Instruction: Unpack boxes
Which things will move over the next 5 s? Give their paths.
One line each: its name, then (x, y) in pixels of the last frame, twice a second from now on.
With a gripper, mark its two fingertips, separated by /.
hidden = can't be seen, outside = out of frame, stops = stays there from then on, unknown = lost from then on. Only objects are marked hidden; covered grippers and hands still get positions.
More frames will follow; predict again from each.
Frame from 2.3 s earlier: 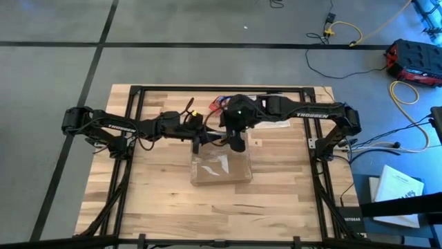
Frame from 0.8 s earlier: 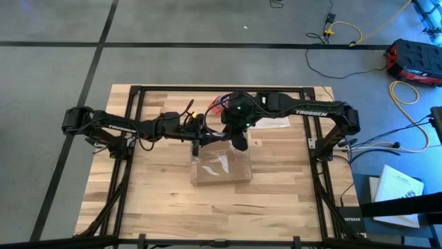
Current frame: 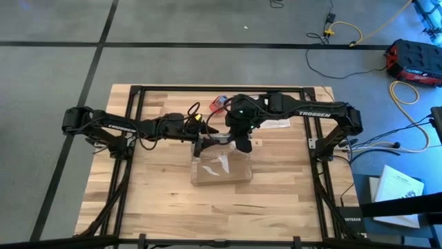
silver utility knife: (222, 136) (227, 138) (232, 139) (234, 143) (234, 142) (235, 143) (224, 148) (212, 153) (208, 154) stops
robot's left gripper: (219, 133)/(220, 142) (218, 136)/(219, 145) (213, 140)/(214, 149) (194, 145)/(194, 155) (197, 130)/(197, 144) (208, 129)/(207, 143) (205, 128)/(205, 141) (203, 131)/(201, 144) stops
robot's right gripper: (227, 141)/(227, 138) (227, 139)/(227, 136) (233, 136)/(233, 132) (237, 147)/(236, 144) (236, 146)/(236, 143) (238, 148)/(238, 145) (231, 158)/(231, 155) (218, 155)/(218, 152) (215, 155)/(215, 151) (215, 155)/(214, 152) (209, 155)/(208, 152)

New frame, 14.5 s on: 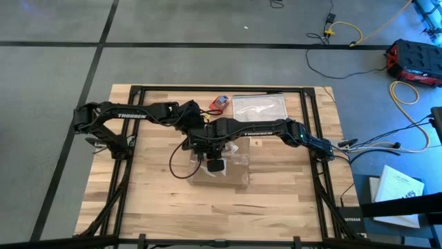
robot's left gripper: (204, 131)/(202, 144) (203, 125)/(201, 138) (187, 120)/(189, 135) (166, 154)/(165, 168) (176, 178)/(176, 194) (198, 179)/(197, 195) (200, 168)/(199, 183) (194, 165)/(193, 179) stops

